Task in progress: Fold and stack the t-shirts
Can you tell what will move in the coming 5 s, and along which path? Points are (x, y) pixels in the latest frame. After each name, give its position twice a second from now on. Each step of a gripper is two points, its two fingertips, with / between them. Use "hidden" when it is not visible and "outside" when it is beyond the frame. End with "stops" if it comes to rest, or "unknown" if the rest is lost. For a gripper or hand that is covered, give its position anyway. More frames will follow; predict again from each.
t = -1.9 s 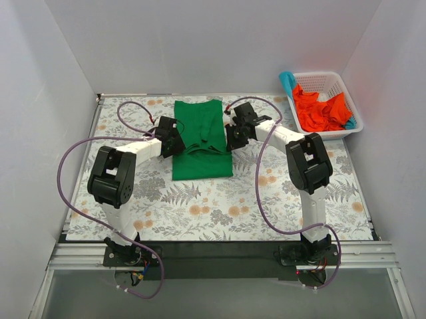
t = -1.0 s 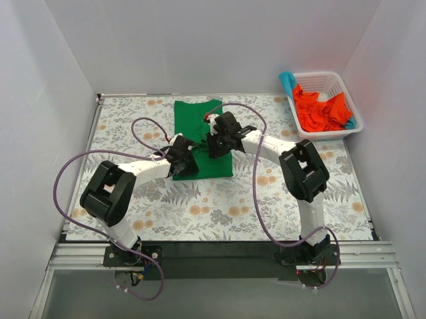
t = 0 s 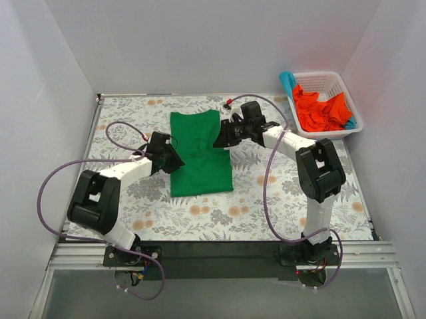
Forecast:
green t-shirt: (200, 154) (200, 152) (200, 152) (201, 154) (208, 160) (208, 160) (208, 160) (208, 160) (208, 160) (209, 163) (213, 179)
robot's left gripper: (180, 167)/(184, 164) (179, 162)/(182, 159) (176, 168)/(181, 164) (176, 190)/(179, 187) (167, 204)/(181, 193) (167, 207)/(187, 195) (171, 209)/(189, 199) (173, 207)/(190, 198) (177, 205)/(190, 198) (184, 203)/(186, 202) (183, 219)/(185, 218)
robot's right gripper: (214, 145)/(216, 145) (226, 149)/(228, 149) (213, 162)/(214, 162) (227, 186)/(228, 187) (240, 187)/(247, 186) (244, 194)/(254, 192) (240, 196)/(249, 194) (242, 194)/(242, 194) (242, 194)/(242, 194) (242, 195)/(242, 195) (252, 214)/(252, 214)

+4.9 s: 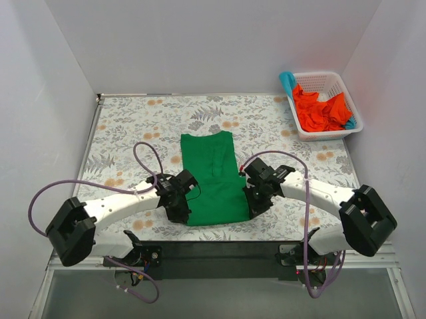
green t-shirt: (214, 181) (211, 164) (210, 157) (210, 154) (210, 152) (210, 151) (210, 147) (211, 145) (212, 145) (212, 149) (211, 163)
robot's left gripper: (184, 222)/(186, 221) (178, 174)/(179, 173) (177, 151)/(178, 151) (180, 138)/(181, 137) (171, 141)/(187, 133) (179, 133)/(188, 129) (189, 126)/(199, 122) (181, 137)/(196, 128) (177, 157)/(193, 147) (189, 163)/(191, 162) (183, 195)/(200, 185)
robot's right gripper: (251, 217)/(251, 217) (241, 163)/(241, 163) (236, 144)/(236, 144) (237, 134)/(237, 134) (234, 135)/(238, 135) (229, 134)/(233, 134) (227, 131)/(230, 133) (232, 133)/(235, 134) (236, 153)/(240, 154) (234, 160)/(234, 160) (236, 172)/(245, 172)

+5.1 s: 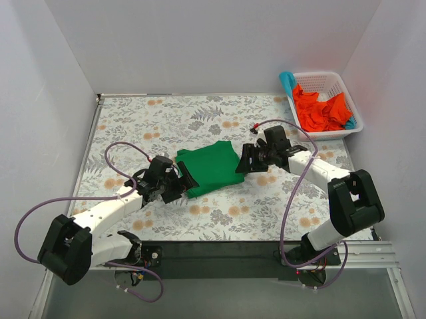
robot's left gripper: (181, 196)/(198, 185) (180, 186)/(199, 176) (182, 189)/(199, 181) (177, 179)/(193, 170) (187, 160)/(193, 156) (184, 154)/(199, 146) (185, 163)/(197, 156) (186, 180)/(196, 173) (201, 173)/(208, 168) (197, 180)/(208, 172) (181, 179)/(200, 168)
robot's right gripper: (236, 171)/(246, 170) (235, 168)/(246, 168) (229, 170)/(236, 170) (233, 176)/(233, 176) (233, 177)/(233, 177) (235, 175)/(237, 175) (227, 142)/(231, 142) (227, 147)/(230, 148) (227, 166)/(229, 166) (235, 179)/(237, 180) (246, 165)/(252, 165)

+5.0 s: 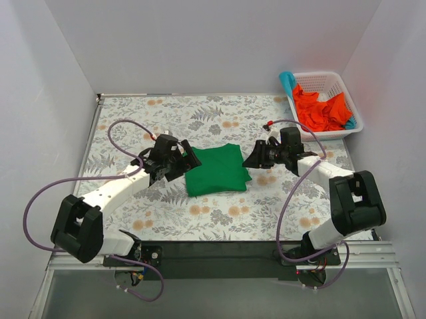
green t-shirt: (216, 170) (216, 170) (209, 166) (189, 156) (186, 154) (186, 154) (176, 146) (144, 125) (124, 113) (119, 106) (119, 108)
robot's left gripper: (183, 173)/(201, 163) (181, 187)/(199, 178) (188, 182)/(190, 181) (143, 162)/(158, 155) (156, 178)/(169, 158) (176, 178)/(182, 162) (168, 164)/(168, 162) (132, 142)/(132, 140) (122, 122)/(122, 120) (121, 122)/(121, 120) (119, 126)/(116, 109)
robot's right gripper: (243, 164)/(247, 164) (254, 171)/(262, 171) (255, 174)/(264, 173) (256, 176)/(264, 175) (255, 172)/(270, 169) (259, 175)/(274, 171) (259, 176)/(274, 172) (259, 177)/(274, 174) stops

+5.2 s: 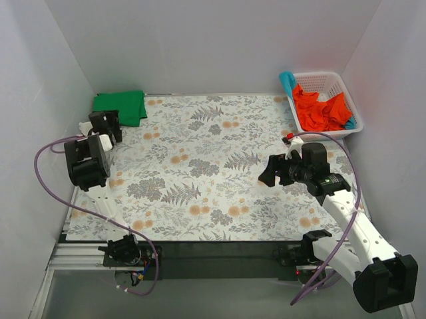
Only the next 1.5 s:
robot's left gripper: (120, 131)/(117, 112) (124, 149)/(132, 128) (107, 143)/(127, 127) (106, 150)/(129, 134)
robot's right gripper: (259, 177)/(275, 173) (277, 156)/(299, 154) (303, 151)/(330, 151) (311, 153)/(340, 154)

